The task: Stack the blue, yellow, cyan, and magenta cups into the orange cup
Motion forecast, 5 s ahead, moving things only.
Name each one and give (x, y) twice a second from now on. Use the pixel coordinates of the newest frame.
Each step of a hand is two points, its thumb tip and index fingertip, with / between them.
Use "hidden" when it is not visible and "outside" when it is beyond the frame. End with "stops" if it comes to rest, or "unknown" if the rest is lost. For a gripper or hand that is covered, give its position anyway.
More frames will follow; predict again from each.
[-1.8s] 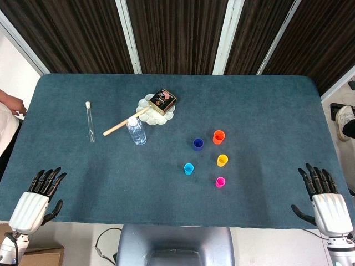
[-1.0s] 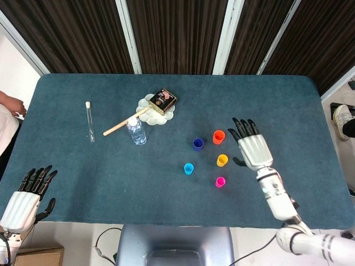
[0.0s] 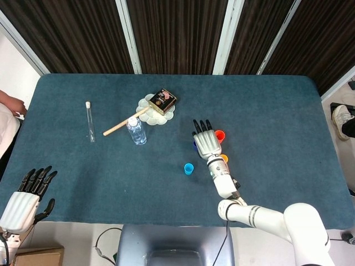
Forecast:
dark blue cup: (198, 145) (199, 138) (209, 134) (220, 133) (219, 136) stops
yellow cup: (222, 161) hidden hidden (222, 161) (222, 161) (222, 161) (222, 161) (221, 144) (220, 132) (219, 134) (219, 136)
left robot hand: (53, 199)/(57, 172) (54, 200)/(57, 172) (55, 200)/(58, 173) (56, 200)/(60, 173) stops
right robot hand: (197, 149)/(194, 134) (199, 143)/(197, 127) (211, 139)/(209, 122) (220, 140)/(218, 119) (220, 152)/(213, 127) (228, 168)/(219, 147) (225, 166)/(219, 149) (223, 149)/(222, 133) (221, 137)/(222, 120) (222, 140)/(220, 119) (208, 163)/(198, 139)

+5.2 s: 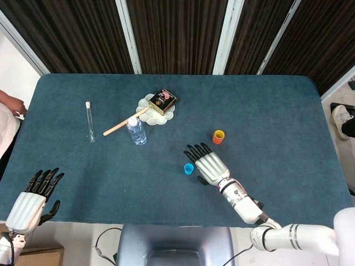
cyan cup: (189, 169) (189, 169) (189, 168) (211, 136) (224, 130) (220, 134) hidden (219, 135) stops
magenta cup: (220, 182) hidden hidden (220, 182) (220, 182) (220, 182) (220, 182) (220, 182) (220, 182) (220, 175) (219, 143)
right robot hand: (198, 177)/(184, 152) (193, 176)/(185, 159) (192, 172)/(187, 158) (213, 141)/(213, 126) (226, 135)/(227, 119) (223, 139)/(220, 115) (215, 164)/(208, 139) (223, 190)/(212, 170) (223, 187)/(217, 172) (221, 180)/(218, 165) (219, 148)/(220, 132)

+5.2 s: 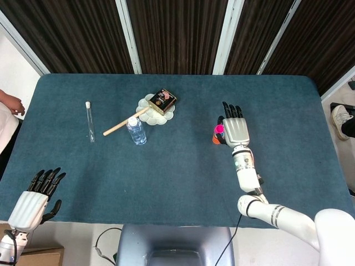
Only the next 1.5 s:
right robot hand: (219, 135)/(220, 119) (222, 137)/(223, 121) (250, 166)/(252, 142) (279, 195)/(280, 163)

